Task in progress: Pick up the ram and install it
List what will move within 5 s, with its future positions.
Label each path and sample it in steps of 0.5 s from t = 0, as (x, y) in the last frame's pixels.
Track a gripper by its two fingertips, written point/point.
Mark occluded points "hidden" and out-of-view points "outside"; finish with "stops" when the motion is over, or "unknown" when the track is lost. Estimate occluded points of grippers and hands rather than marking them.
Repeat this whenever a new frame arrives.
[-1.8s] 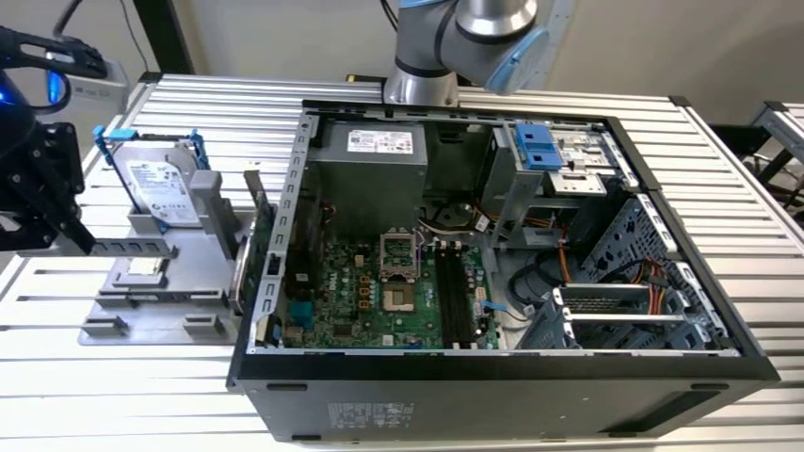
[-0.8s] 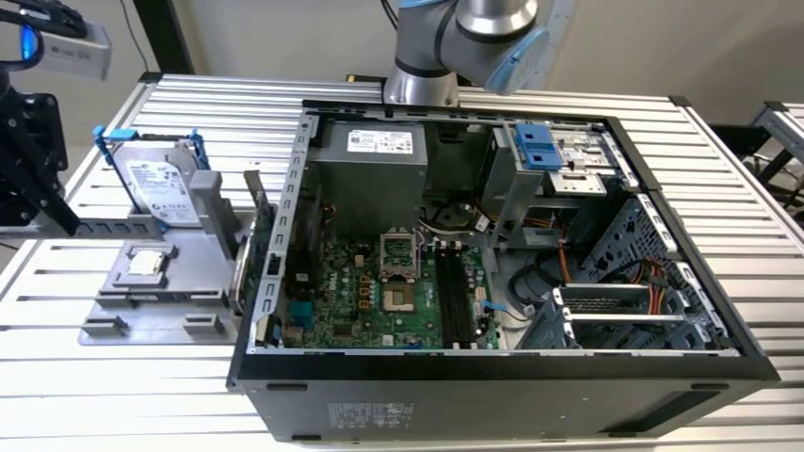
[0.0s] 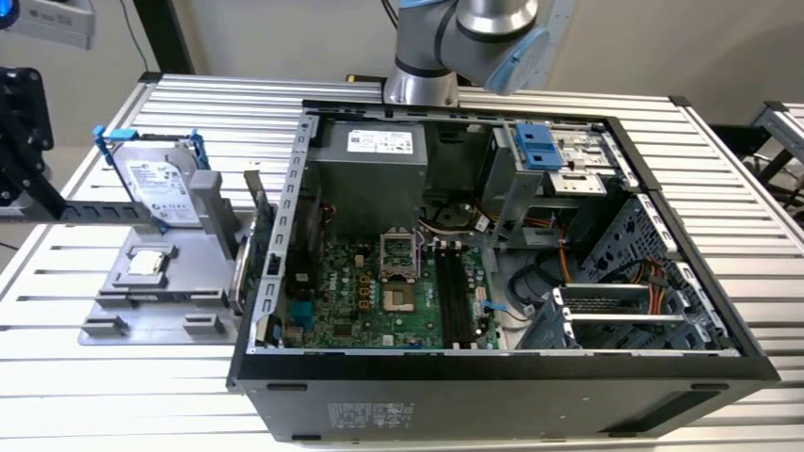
RAM stick: (65, 212) (57, 203) (54, 199) (56, 197) (63, 197) (79, 197) (96, 197) (113, 197) (127, 197) (142, 197) (158, 198)
gripper: (54, 212)/(54, 212) (46, 202)/(46, 202) (41, 196)/(41, 196) (40, 195)/(40, 195) (49, 195)/(49, 195) (63, 196)/(63, 196) (88, 196)/(88, 196) (106, 196)/(106, 196) (120, 197)/(120, 197) (136, 197)/(136, 197) (150, 197)/(150, 197)

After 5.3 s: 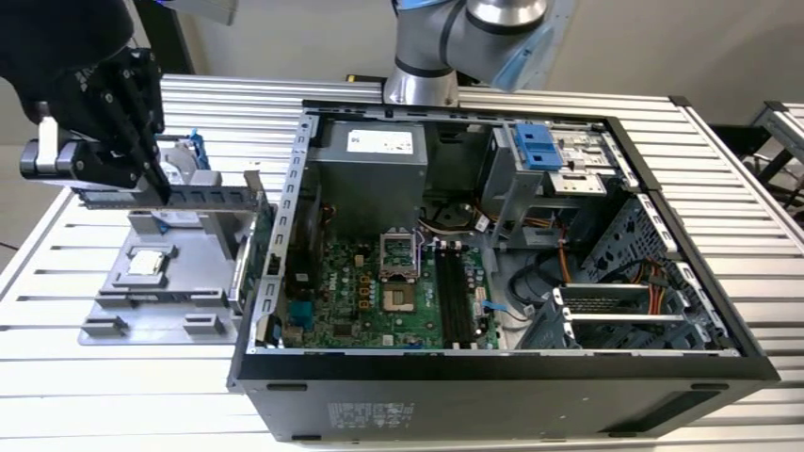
RAM stick: (168, 198) (182, 198) (196, 198) (209, 198) (224, 198) (245, 198) (267, 199) (289, 200) (316, 200) (344, 200) (371, 200)
gripper: (159, 197)/(159, 197) (173, 198)/(173, 198) (188, 198)/(188, 198) (201, 198)/(201, 198) (219, 198)/(219, 198) (239, 199)/(239, 199) (259, 199)/(259, 199) (280, 199)/(280, 199) (307, 200)/(307, 200) (335, 200)/(335, 201) (363, 201)/(363, 201)

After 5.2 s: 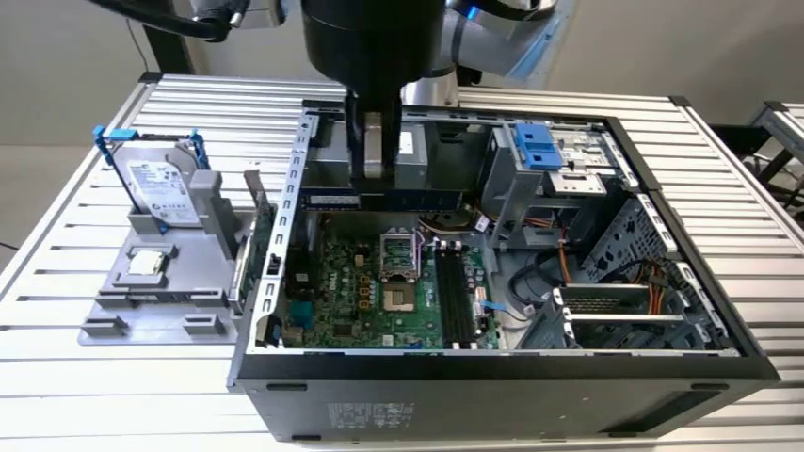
RAM stick: (382, 200) (410, 200) (435, 201) (456, 202) (476, 204) (496, 205) (496, 198) (495, 191) (494, 184) (494, 177) (494, 175)
gripper: (374, 202)/(374, 202) (402, 202)/(402, 202) (429, 203)/(429, 203) (456, 204)/(456, 204) (480, 206)/(480, 206) (482, 207)/(482, 207) (482, 207)/(482, 207) (481, 200)/(481, 200) (481, 190)/(481, 190) (483, 179)/(483, 179) (484, 175)/(484, 175)

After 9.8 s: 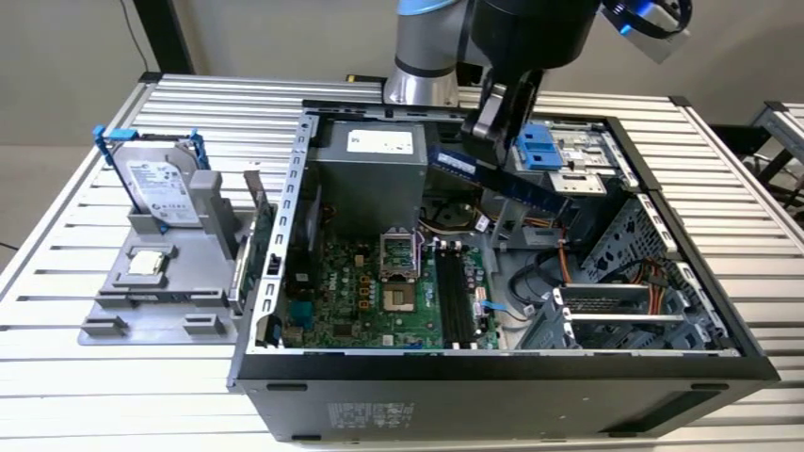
RAM stick: (499, 181) (499, 182) (500, 184) (500, 185) (500, 187) (499, 188) (497, 190) (496, 191) stops

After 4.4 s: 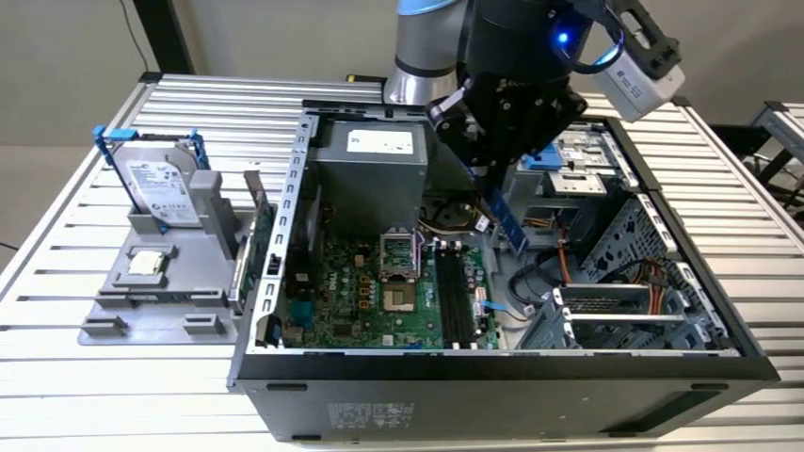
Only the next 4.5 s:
RAM stick: (492, 195) (491, 195) (490, 196) (489, 197) (488, 198) (491, 202) (498, 207) (498, 210) stops
gripper: (487, 190)/(487, 190) (486, 192)/(486, 192) (485, 194)/(485, 194) (485, 195)/(485, 195) (485, 196)/(485, 196) (489, 198)/(489, 198) (495, 203)/(495, 203) stops

